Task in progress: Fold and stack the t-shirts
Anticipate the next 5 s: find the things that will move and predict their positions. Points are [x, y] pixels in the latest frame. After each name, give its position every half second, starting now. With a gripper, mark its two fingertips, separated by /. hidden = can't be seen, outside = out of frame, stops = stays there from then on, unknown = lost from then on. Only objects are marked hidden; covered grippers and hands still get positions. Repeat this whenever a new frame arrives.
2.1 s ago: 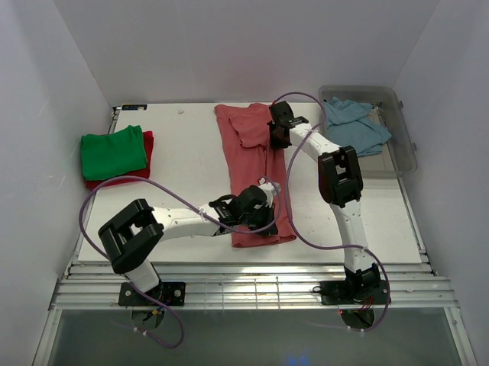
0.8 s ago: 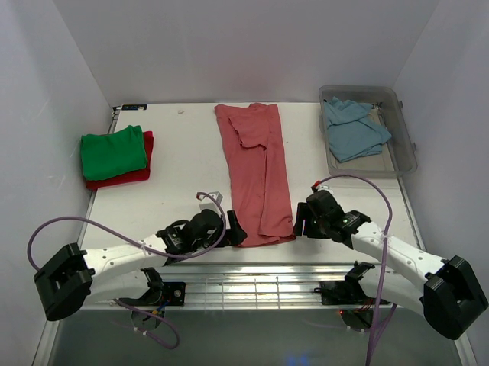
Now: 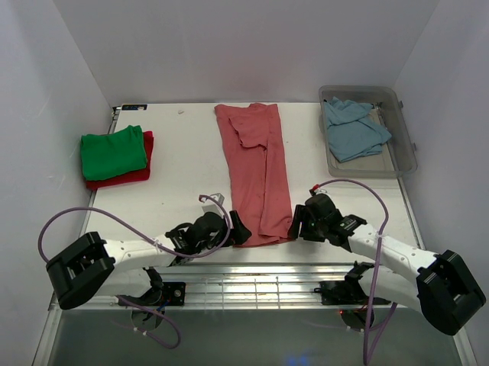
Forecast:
salmon-pink t-shirt: [256, 174] [256, 174] [256, 174] [256, 175] [258, 176] [259, 175] [259, 167] [259, 161] stops
robot's left gripper: [231, 235]/[250, 233] [234, 234]/[250, 232] [230, 236]/[241, 235] [238, 238]/[238, 238] [231, 251]/[231, 251] [235, 215]/[235, 215] [240, 186]/[240, 186] [238, 165]/[238, 165] [231, 147]/[242, 146] [259, 150]/[259, 150] [267, 188]/[267, 188]
robot's right gripper: [289, 232]/[304, 234] [282, 228]/[296, 230] [283, 228]/[294, 230] [288, 234]/[288, 234] [289, 254]/[289, 254] [276, 219]/[276, 219] [280, 186]/[280, 186] [282, 167]/[282, 167] [280, 154]/[288, 153] [286, 149]/[286, 149] [273, 171]/[273, 171]

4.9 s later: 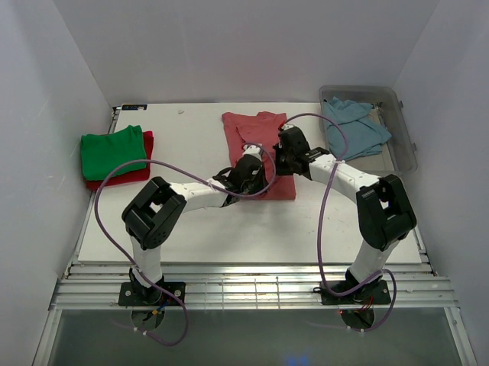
salmon-pink t-shirt: [259, 156] [258, 168] [254, 185] [252, 194] [252, 194] [252, 194] [252, 194] [253, 196] [254, 200] [253, 198] [252, 188]
robot's left gripper: [269, 186]/[269, 186] [255, 210]/[255, 210] [254, 231]/[254, 231] [246, 227]/[246, 227] [220, 225]/[236, 225] [212, 225]/[227, 225] [212, 232]/[225, 231] [219, 233]/[219, 233] [221, 237]/[221, 237] [229, 228]/[229, 228] [231, 202]/[231, 202]
robot's right gripper: [275, 171]/[275, 171] [262, 180]/[262, 180] [254, 185]/[254, 185] [254, 171]/[257, 171] [272, 231]/[291, 229] [273, 236]/[292, 235] [265, 237]/[283, 237] [263, 242]/[266, 242] [274, 247]/[274, 247] [273, 240]/[273, 240] [276, 206]/[276, 206]

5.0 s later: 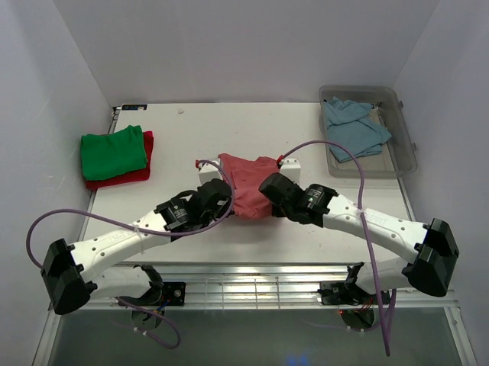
salmon-pink t-shirt: [252, 187] [253, 186] [254, 182] [254, 178] stops
robot's left gripper: [231, 202]/[231, 202] [229, 193]/[229, 193] [230, 178]/[230, 178] [224, 150]/[234, 148] [244, 168]/[244, 168] [252, 186]/[252, 186] [248, 195]/[248, 195] [247, 196]/[247, 196] [258, 162]/[258, 162] [240, 163]/[240, 163] [240, 157]/[240, 157]
robot's right gripper: [277, 205]/[278, 205] [280, 195]/[280, 195] [278, 181]/[278, 180] [273, 152]/[286, 152] [276, 167]/[276, 167] [261, 184]/[261, 184] [250, 168]/[250, 168] [266, 142]/[266, 142] [260, 166]/[264, 166] [256, 168]/[256, 168] [268, 166]/[268, 166]

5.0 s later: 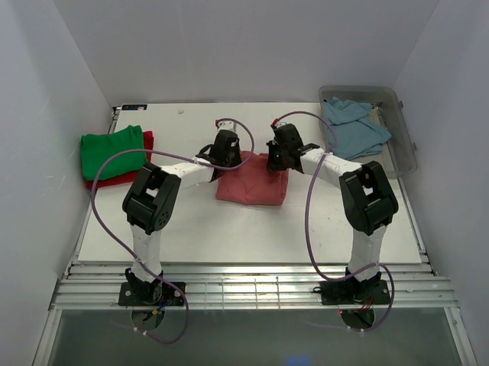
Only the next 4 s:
salmon-pink t-shirt: [252, 178] [251, 174] [250, 173] [250, 173] [250, 173] [249, 173] [247, 174] [207, 161] [159, 141]
robot's left gripper: [239, 158]/[239, 158] [232, 159]/[232, 159] [208, 152]/[229, 148] [213, 182]/[227, 175] [217, 177]/[230, 170] [238, 172]/[252, 167] [245, 172]/[245, 172] [203, 157]/[204, 157] [151, 129]/[153, 129]
robot's right gripper: [268, 167]/[268, 167] [264, 162]/[264, 162] [268, 150]/[268, 150] [267, 174]/[267, 174] [267, 174]/[267, 174] [264, 177]/[264, 177] [260, 181]/[262, 181] [267, 174]/[278, 172] [277, 193]/[288, 191]

